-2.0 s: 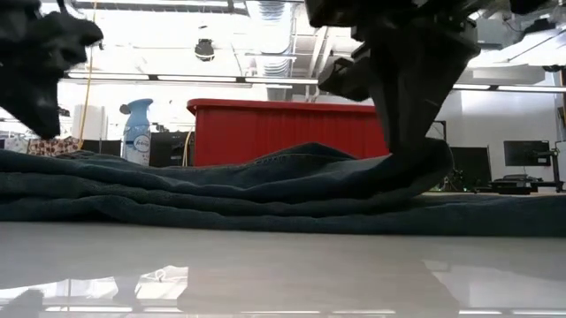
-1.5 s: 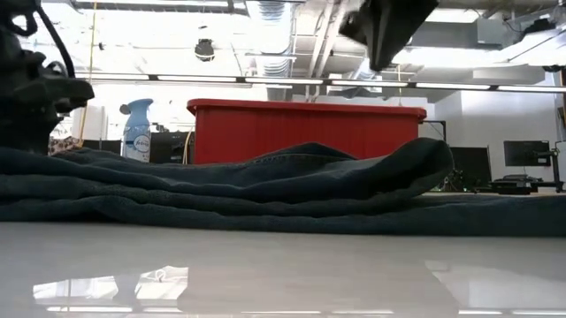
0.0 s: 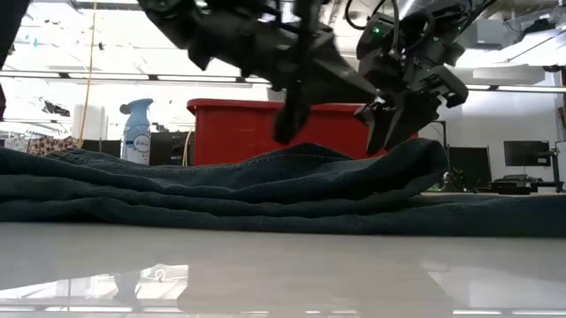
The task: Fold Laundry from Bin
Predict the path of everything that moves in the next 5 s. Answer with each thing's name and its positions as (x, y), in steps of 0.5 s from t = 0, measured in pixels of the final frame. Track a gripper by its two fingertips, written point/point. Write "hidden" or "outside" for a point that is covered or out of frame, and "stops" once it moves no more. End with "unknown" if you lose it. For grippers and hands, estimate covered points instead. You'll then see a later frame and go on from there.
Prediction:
robot's left gripper: (388, 85)/(389, 84) (387, 109)/(387, 108) (386, 157)/(387, 157) (380, 169)/(381, 169) (372, 180)/(373, 179) (370, 183)/(371, 182) (359, 193)/(360, 193) (354, 187)/(355, 187) (374, 128)/(375, 128) (358, 145)/(360, 143) (339, 165)/(341, 163)
robot's right gripper: (383, 152)/(366, 157) (379, 184)/(362, 187) (371, 181)/(363, 183) (370, 182)/(368, 183) (374, 170)/(357, 176) (369, 176)/(369, 176) (372, 172)/(370, 173) (421, 107)/(409, 125) outside/(563, 99) (534, 119)/(521, 122) (533, 186)/(533, 186)

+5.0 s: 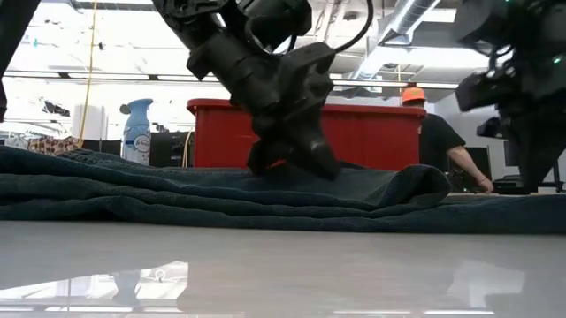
dark blue jeans: (261, 196) (265, 195) (272, 193) (276, 191) (276, 191) (276, 191) (276, 191) (276, 191) (276, 191) (279, 186) (294, 165)
robot's left gripper: (339, 165)/(341, 163) (310, 194)/(312, 192) (273, 229)/(274, 228) (275, 229)/(276, 228) stops
robot's right gripper: (533, 186)/(533, 186) (511, 224)/(511, 224) (449, 210)/(449, 210) (506, 102)/(505, 106) outside outside outside outside outside outside (474, 25)/(474, 25)

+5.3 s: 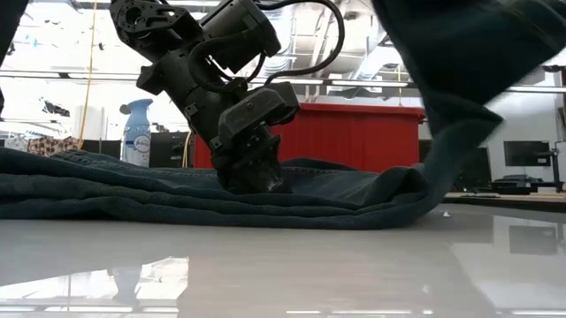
dark blue jeans: (302, 152) (255, 165) (256, 160) (253, 161) (248, 159) (246, 152) (238, 163) (229, 175) (223, 184) stops
robot's left gripper: (280, 227)/(281, 226) (291, 220)/(292, 219) (300, 190)/(301, 189) (191, 89)/(191, 88) (172, 32)/(173, 30) (178, 44)/(179, 42) (181, 54)/(182, 53) (165, 0)/outside (28, 21)/outside (54, 134)/outside (31, 161)/outside
robot's right gripper: outside outside outside outside outside outside outside/(208, 2) outside outside/(311, 2) outside/(320, 7) outside/(323, 10)

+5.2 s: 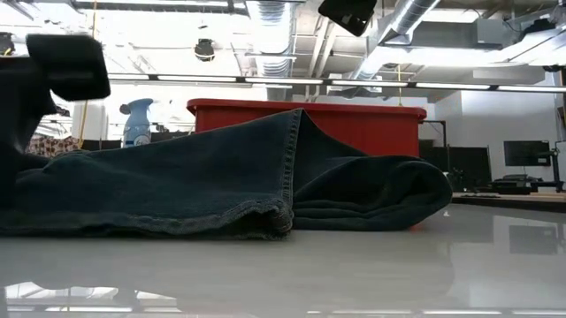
dark blue jeans: (223, 184) (223, 184) (225, 177) (215, 159) (208, 150) (210, 154) (213, 158) (212, 164) (198, 169) stops
robot's left gripper: (13, 188)/outside outside (122, 142)/(121, 142) (167, 37)/(167, 37) (129, 50)/(129, 50) (97, 13)/(98, 13) outside outside (97, 50)/(98, 49) (77, 17)/(77, 17) (74, 19)/(75, 18)
robot's right gripper: outside/(325, 11) outside/(333, 4) (378, 18)/(373, 46) (383, 38)/(379, 56) (373, 33)/(370, 51) (376, 34)/(373, 52) (373, 39)/(371, 56) (362, 37)/(360, 53) (391, 87)/(388, 100) (360, 72)/(351, 85) (379, 136)/(361, 141)

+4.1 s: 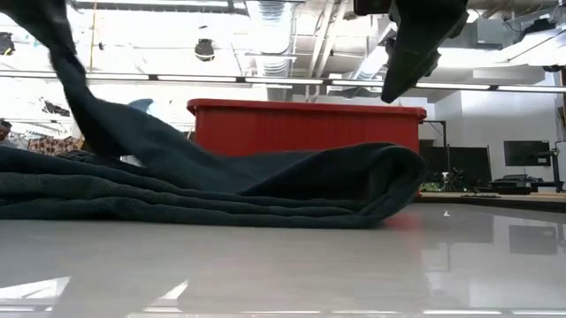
dark blue jeans: (195, 170) (196, 169) (198, 168) (199, 168) (196, 167) (208, 174) (225, 183) (226, 184) (234, 186) (248, 183) (252, 187)
robot's left gripper: (75, 49)/(75, 49) (75, 18)/(76, 18) (74, 19)/(75, 19) (81, 16)/(81, 15) (34, 13)/(34, 13) outside outside (86, 80)/(98, 72) (85, 178)/(89, 177) (94, 191)/(94, 191) (97, 189)/(98, 189)
robot's right gripper: (390, 83)/(387, 97) (365, 82)/(352, 95) (379, 133)/(362, 139) (399, 166)/(383, 162) (413, 166)/(409, 165) (420, 168)/(417, 167) (428, 169)/(425, 169) (423, 172)/(419, 171) (428, 174)/(424, 173) (414, 92)/(409, 95) (437, 78)/(413, 95)

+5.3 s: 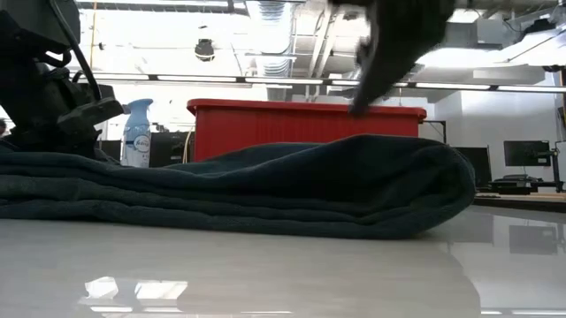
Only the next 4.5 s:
dark blue jeans: (252, 188) (256, 188) (262, 187) (262, 187) (253, 188) (240, 187) (235, 186) stops
robot's left gripper: (97, 190)/(97, 190) (115, 187)/(116, 187) (167, 170)/(167, 170) (222, 116)/(222, 116) (190, 167)/(190, 167) (168, 184)/(168, 184) (196, 130)/(197, 130) (182, 143)/(182, 143) (163, 173)/(164, 173) (163, 173)/(163, 173)
robot's right gripper: (364, 118)/(359, 123) (400, 199)/(399, 198) (407, 200)/(406, 199) (358, 138)/(359, 139) (343, 185)/(344, 185) (348, 190)/(350, 190) (328, 150)/(330, 152) (328, 151)/(331, 152) (337, 165)/(338, 165) (356, 201)/(357, 201)

